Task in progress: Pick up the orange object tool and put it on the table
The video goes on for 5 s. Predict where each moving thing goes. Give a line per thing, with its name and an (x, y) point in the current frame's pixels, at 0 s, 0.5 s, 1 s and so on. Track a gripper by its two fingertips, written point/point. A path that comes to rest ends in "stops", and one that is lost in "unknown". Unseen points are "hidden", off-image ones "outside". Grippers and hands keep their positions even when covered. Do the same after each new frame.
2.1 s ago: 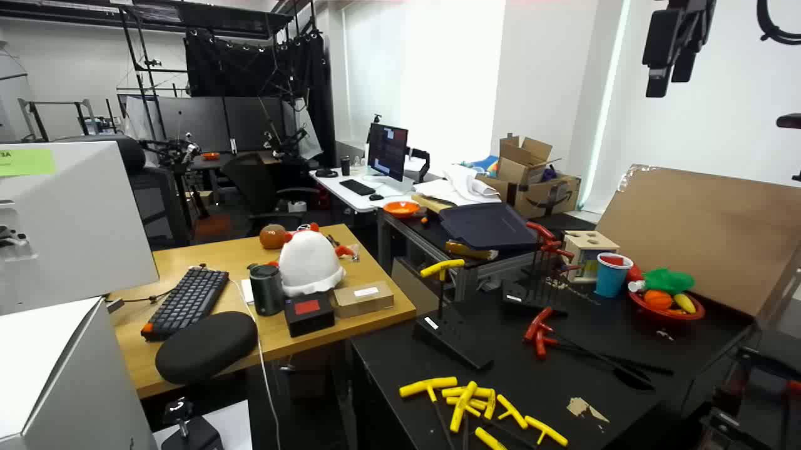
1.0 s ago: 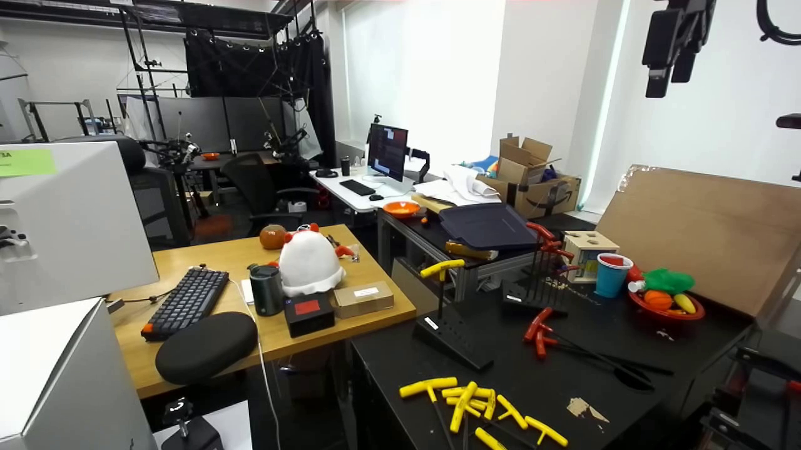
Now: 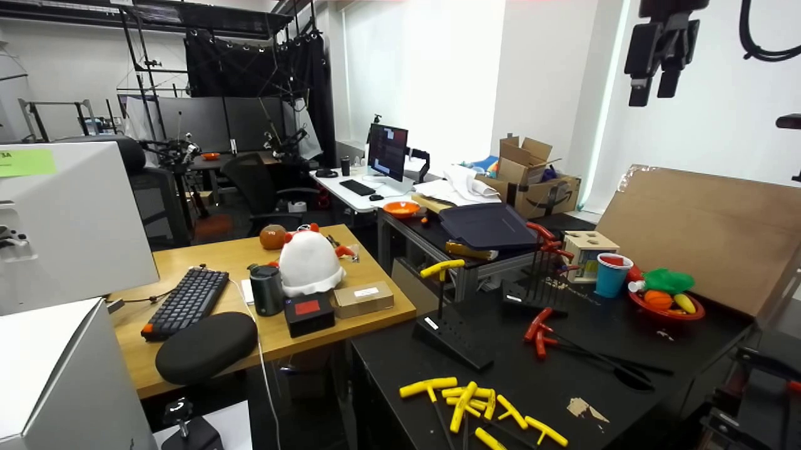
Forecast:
gripper: (662, 97)/(637, 105) (627, 118)/(600, 122) (586, 140)/(556, 143) (557, 150)/(528, 153) (546, 156)/(517, 158) (543, 162)/(514, 163) (543, 171)/(514, 171) (545, 179)/(516, 180) (548, 185)/(519, 186) (552, 195)/(523, 196) (556, 208)/(529, 209)

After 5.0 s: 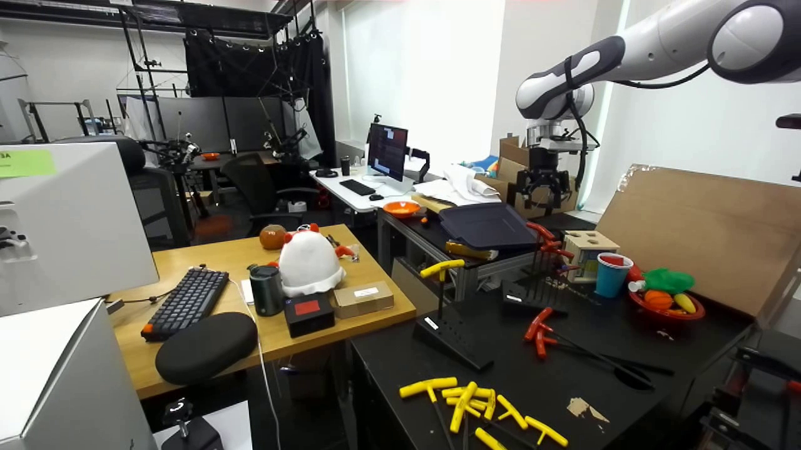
black stand with orange hex keys: (537, 295) (537, 295) (537, 295) (537, 295) (537, 295) (536, 296) (536, 296) (536, 296) (527, 291) (519, 288) (519, 289)
gripper: (556, 208)/(529, 209) (553, 216)/(529, 217) (549, 226)/(525, 227) (542, 229)/(519, 232) (540, 232)/(518, 234) (538, 234)/(522, 236) (533, 236)/(529, 236) (532, 238)/(530, 238) (531, 235)/(529, 235) stops

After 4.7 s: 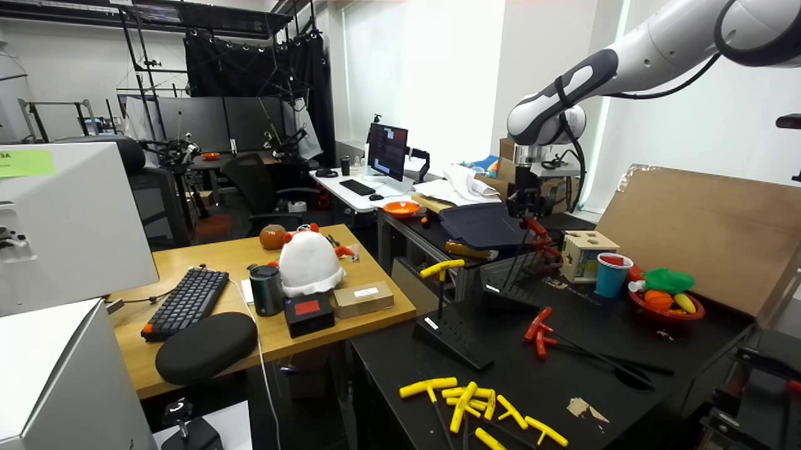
orange T-handle hex key: (526, 245) (528, 246) (531, 248) (535, 250) (543, 255) stops
black stand with orange hex keys: (517, 289) (520, 290) (524, 291) (529, 292) (538, 297) stops
gripper: (525, 229)/(523, 230) (527, 231)/(525, 231) (532, 230)/(530, 230) (538, 232)/(536, 233) (545, 238)/(543, 239) (548, 240)/(541, 243) (553, 232)/(530, 238) (552, 227)/(523, 230) (556, 233)/(527, 231) (549, 222)/(520, 220) (552, 228)/(523, 228)

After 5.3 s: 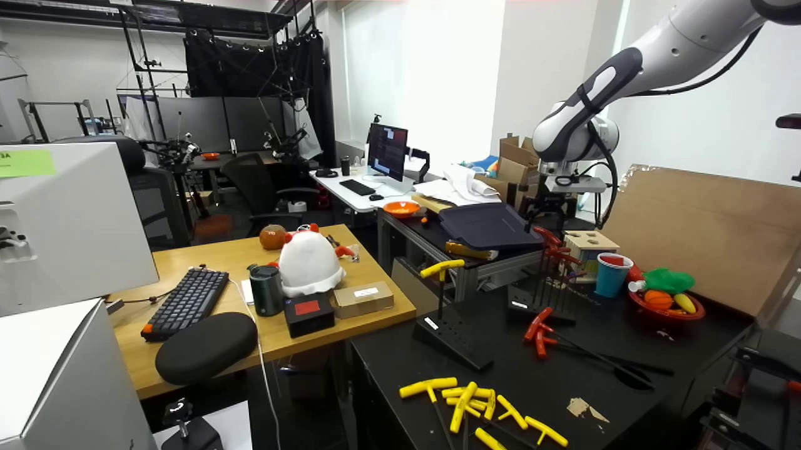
gripper: (557, 231)/(529, 231) (561, 232)/(532, 233) (556, 237)/(540, 237) (554, 237)/(545, 237) (554, 237)/(544, 237) (552, 237)/(543, 238) (550, 238)/(541, 238) (545, 229)/(536, 229) (548, 227)/(534, 228) stops

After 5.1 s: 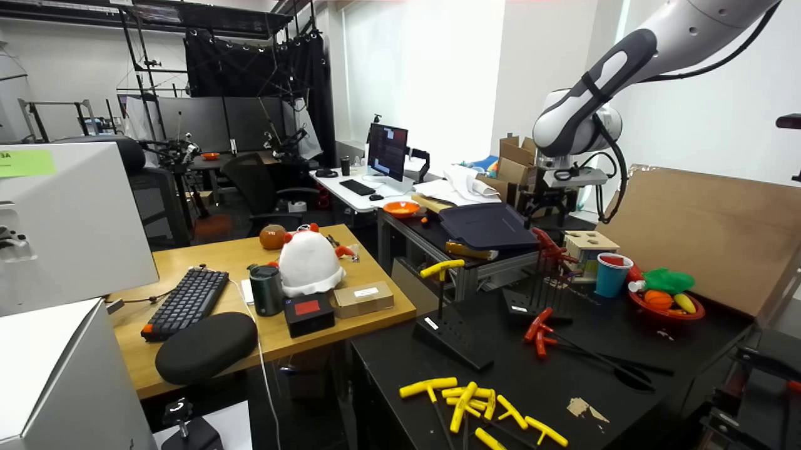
gripper: (558, 225)/(528, 228) (555, 229)/(532, 231) (552, 232)/(535, 233) (549, 233)/(538, 234) (547, 234)/(541, 234) (547, 233)/(541, 233) (546, 227)/(540, 228) (546, 226)/(540, 226) (544, 222)/(538, 222) (540, 217)/(535, 217) (546, 219)/(540, 220)

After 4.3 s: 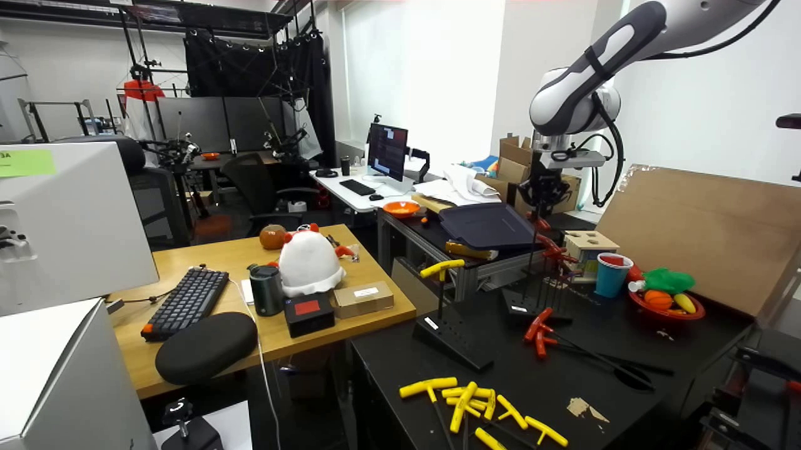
orange T-handle hex key: (536, 243) (541, 246) (547, 250) (553, 254) (560, 260) (565, 265) (568, 270) (571, 277) (577, 287) (584, 296) (583, 300)
gripper: (541, 218)/(535, 218) (544, 217)/(538, 218) (545, 224)/(539, 225) (552, 225)/(546, 227) (554, 228)/(549, 231) (554, 237)/(549, 239) (555, 242)/(550, 245) (553, 245)/(548, 248) (553, 259)/(548, 262) (560, 265)/(556, 269) (557, 268)/(553, 272)

